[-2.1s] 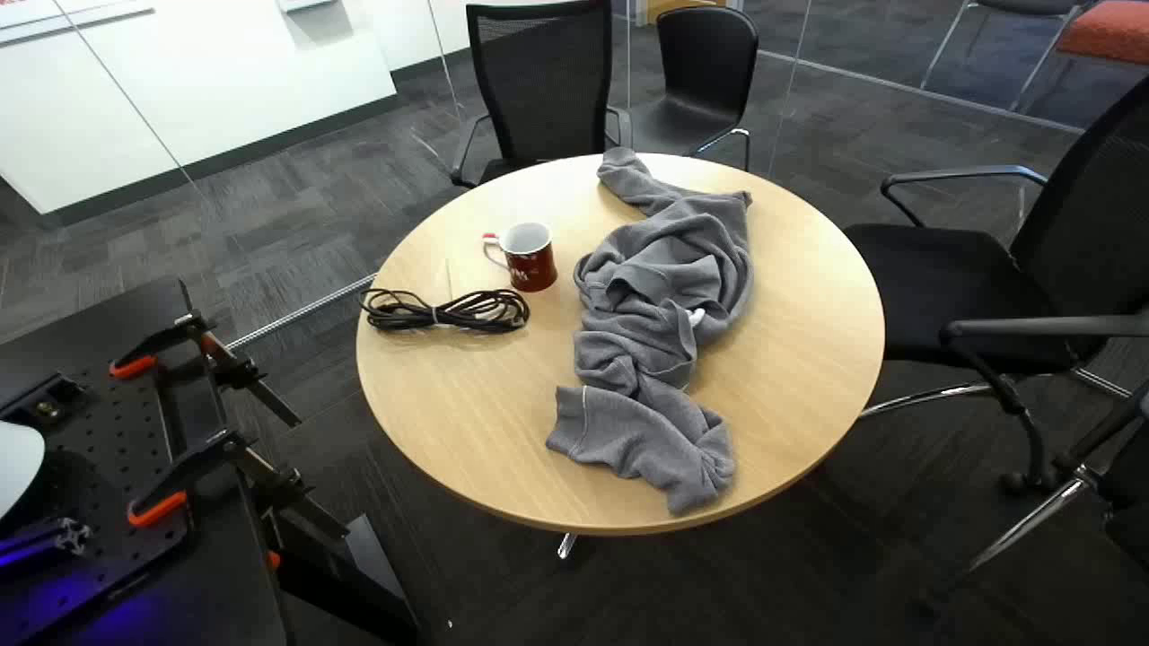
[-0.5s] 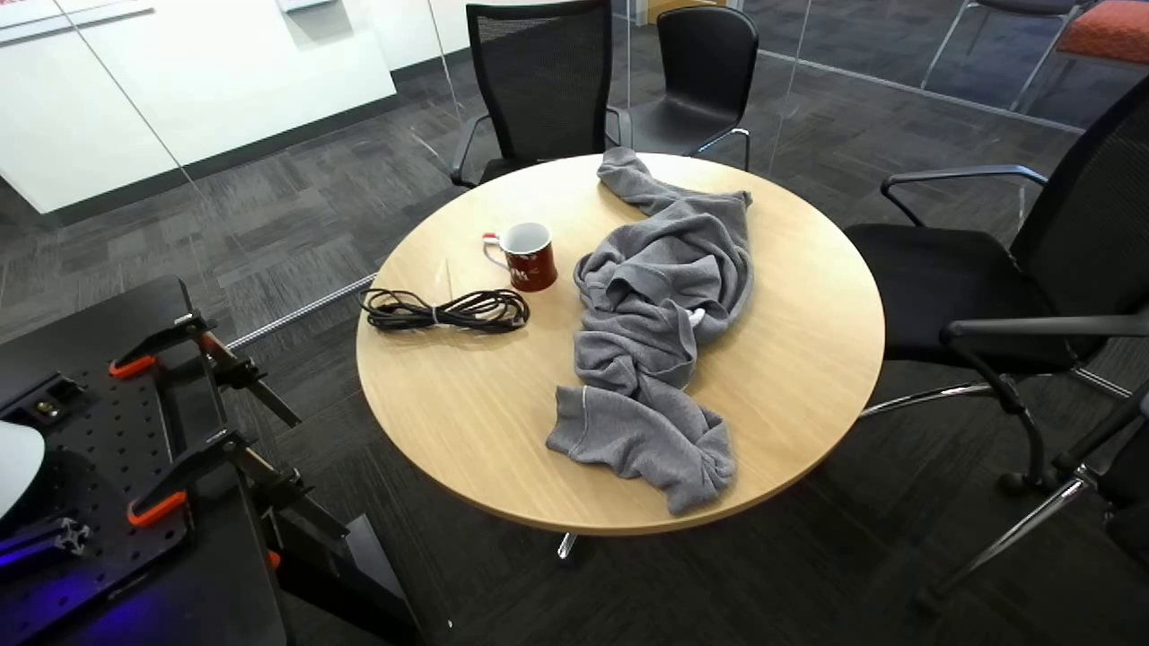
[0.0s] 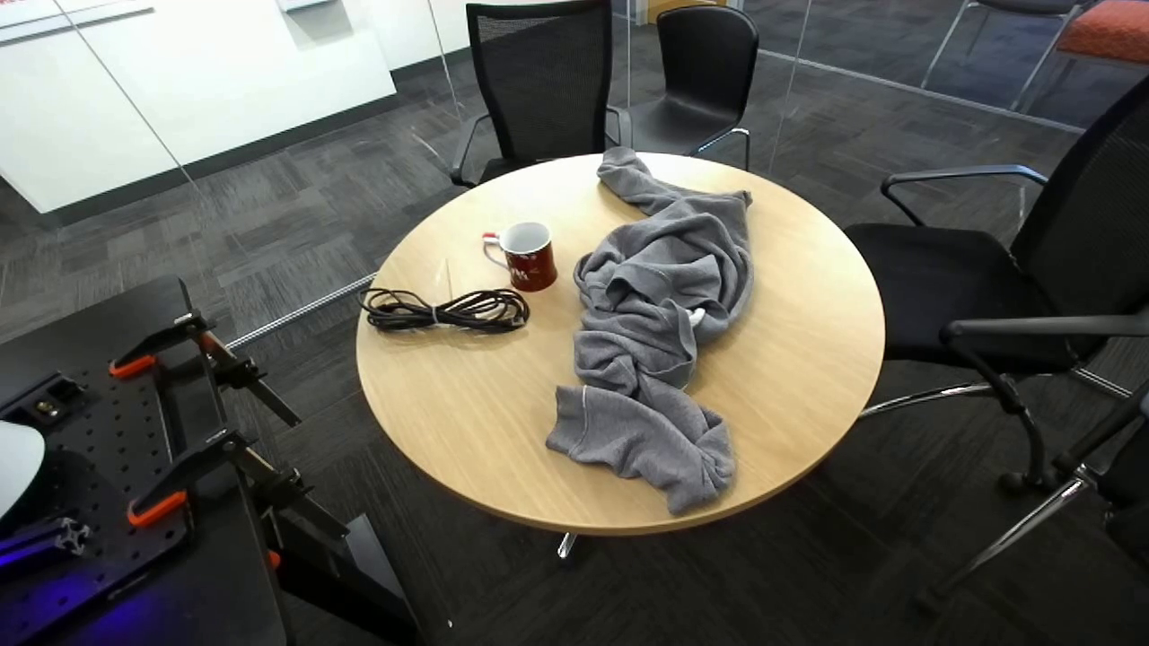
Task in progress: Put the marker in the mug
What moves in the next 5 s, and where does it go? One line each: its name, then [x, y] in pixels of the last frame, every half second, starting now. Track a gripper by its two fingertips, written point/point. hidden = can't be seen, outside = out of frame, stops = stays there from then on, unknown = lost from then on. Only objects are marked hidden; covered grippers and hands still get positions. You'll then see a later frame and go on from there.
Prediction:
gripper: outside outside outside/[292, 2] outside/[310, 0] outside/[370, 15] [464, 30]/[410, 65] [475, 70]/[430, 101] [479, 92]/[438, 122] [479, 94]/[439, 125] [486, 136]/[456, 170] [490, 160]/[465, 193]

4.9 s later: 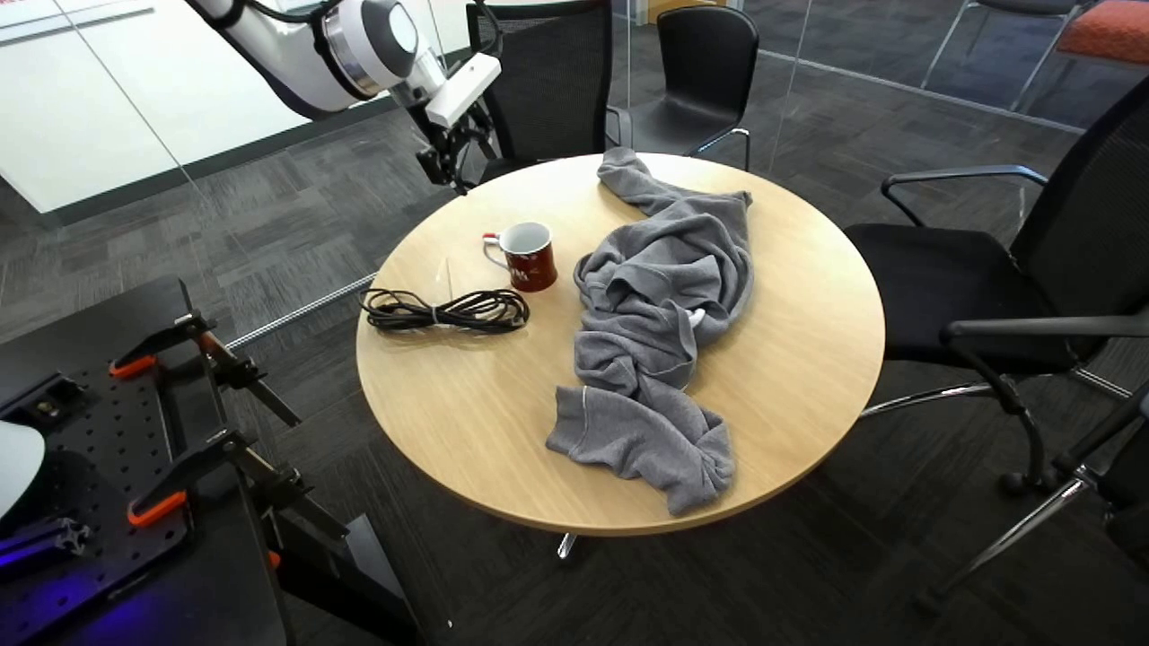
gripper: [490, 158]/[464, 191] [492, 172]/[469, 204] [495, 190]/[474, 221] [499, 198]/[479, 229] [504, 203]/[483, 234] [506, 210]/[486, 240] [508, 214]/[487, 243] [508, 216]/[487, 244] [509, 221]/[487, 248] [511, 228]/[489, 252] [507, 233]/[499, 242]

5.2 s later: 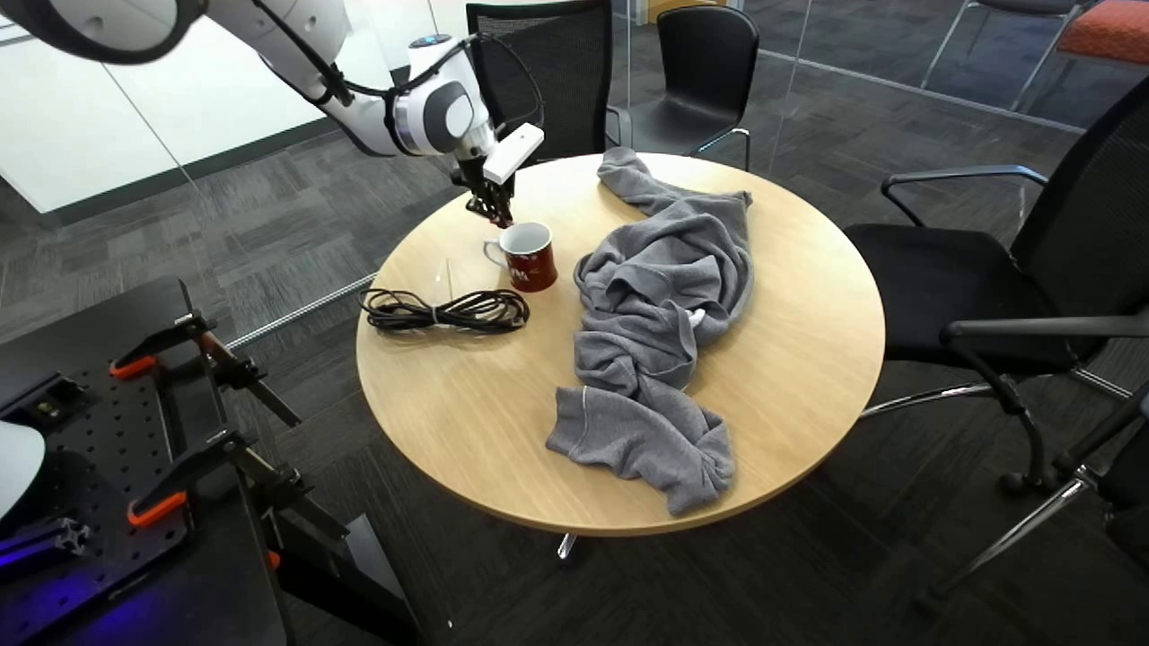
red and white marker: [513, 224] [513, 178] [508, 160] [501, 148] [491, 153] [481, 158] [470, 159] [464, 160] [463, 164] [468, 169] [480, 169]
gripper: [507, 220]/[503, 226] [506, 171]/[502, 177] [498, 143]/[493, 150] [492, 137]/[485, 145] [484, 138]/[475, 146] [483, 146]/[473, 153] [469, 137]/[460, 145] [464, 141]/[455, 149] [455, 153]/[446, 160] [467, 152]/[458, 159] [477, 149]/[469, 156]

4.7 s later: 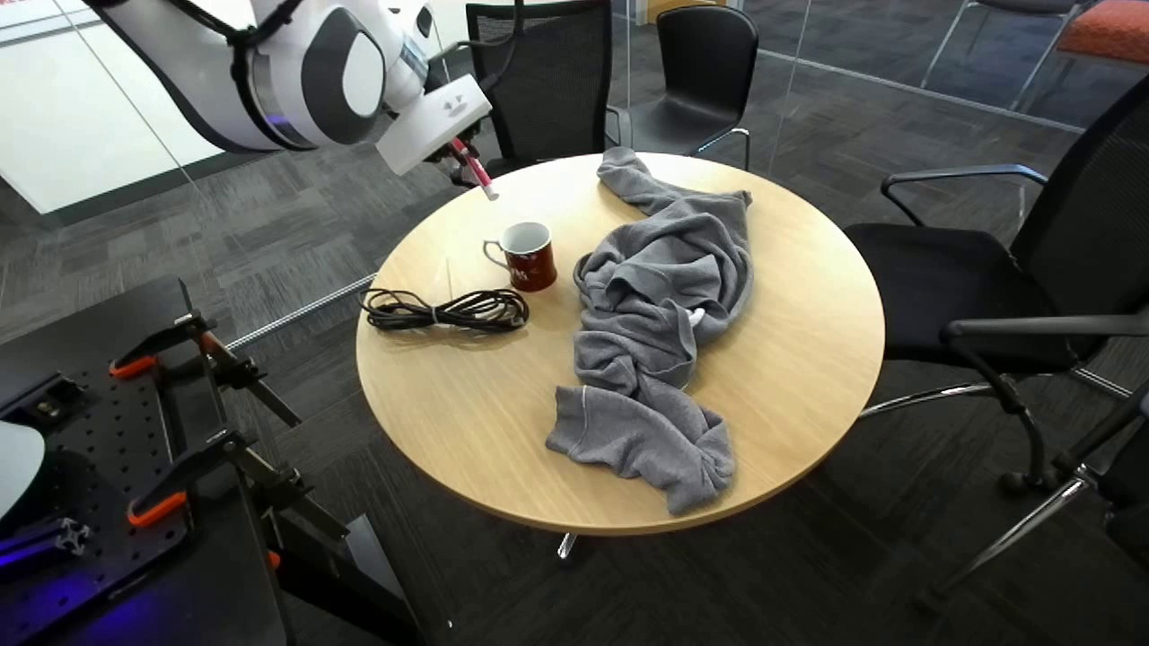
red and white marker: [474, 169] [483, 169] [488, 174] [496, 181] [503, 189] [510, 200] [516, 208] [522, 221] [527, 245] [531, 253] [531, 253]
gripper: [473, 152]/[464, 159] [477, 148]/[468, 155] [480, 150]/[472, 156] [491, 159]/[482, 164] [495, 163]/[486, 168] [504, 176]/[495, 181] [512, 181]/[502, 185] [514, 186]/[505, 190] [525, 188]/[505, 196] [542, 170]/[498, 190] [545, 118]/[500, 150]

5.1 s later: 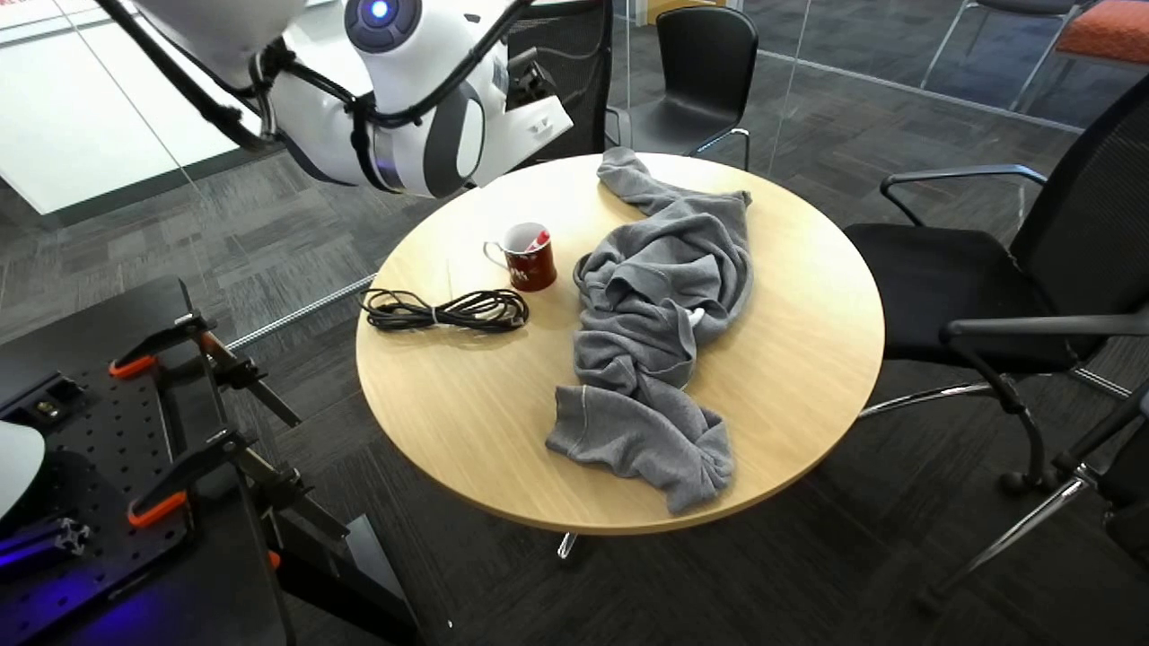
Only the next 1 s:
gripper: [543, 106]/[498, 140] [529, 62]/[481, 101] [500, 53]/[447, 88]

